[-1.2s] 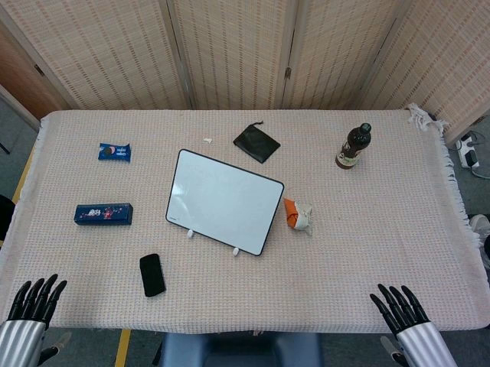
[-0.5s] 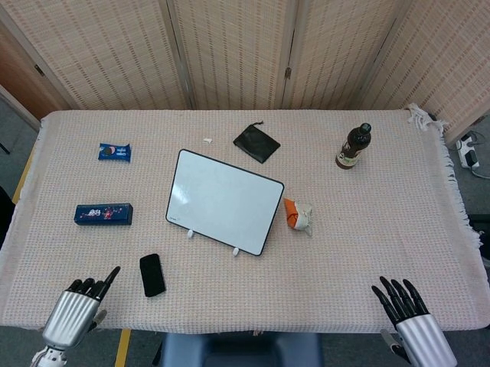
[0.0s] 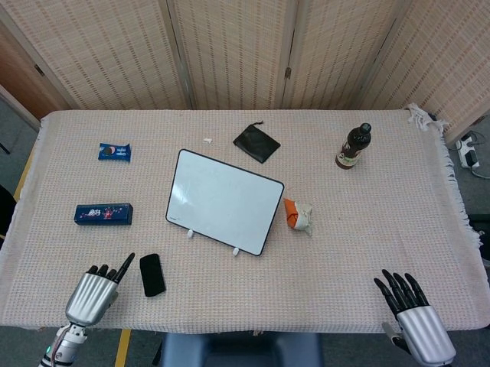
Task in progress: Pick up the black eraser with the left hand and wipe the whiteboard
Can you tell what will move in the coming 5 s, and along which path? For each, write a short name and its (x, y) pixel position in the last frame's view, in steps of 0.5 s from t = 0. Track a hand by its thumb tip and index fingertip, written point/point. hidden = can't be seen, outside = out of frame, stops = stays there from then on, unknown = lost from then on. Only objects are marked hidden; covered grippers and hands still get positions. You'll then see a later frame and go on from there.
black eraser: (152, 275) (152, 275) (155, 274) (160, 271) (161, 269) (161, 268) (161, 267) (162, 259) (174, 237) (210, 226) (241, 219)
left robot hand: (116, 293)/(133, 254) (136, 290)/(152, 252) (150, 291)/(168, 254) (163, 292)/(183, 254) (163, 292)/(186, 253) (155, 290)/(177, 255) (155, 284)/(174, 255) (157, 275)/(173, 251) (175, 253)/(183, 229) (212, 242)/(221, 220) (243, 236)/(255, 214)
right robot hand: (384, 323)/(375, 279) (386, 319)/(379, 274) (387, 318)/(381, 273) (389, 317)/(383, 272) (390, 316)/(385, 271) (390, 317)/(385, 271) (391, 315)/(385, 270) (391, 315)/(386, 269) (391, 316)/(386, 270) (397, 313)/(394, 267) (402, 310)/(401, 263)

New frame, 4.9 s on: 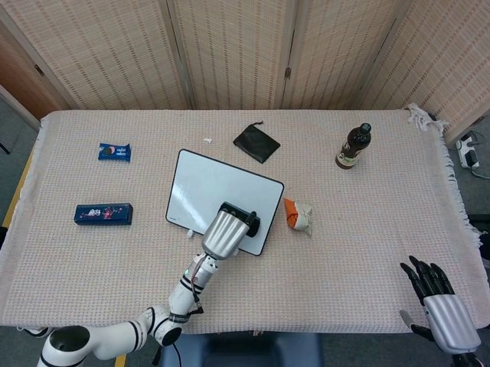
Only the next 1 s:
left robot hand: (242, 236)/(254, 215) (247, 235)/(260, 212) (247, 239)/(268, 203)

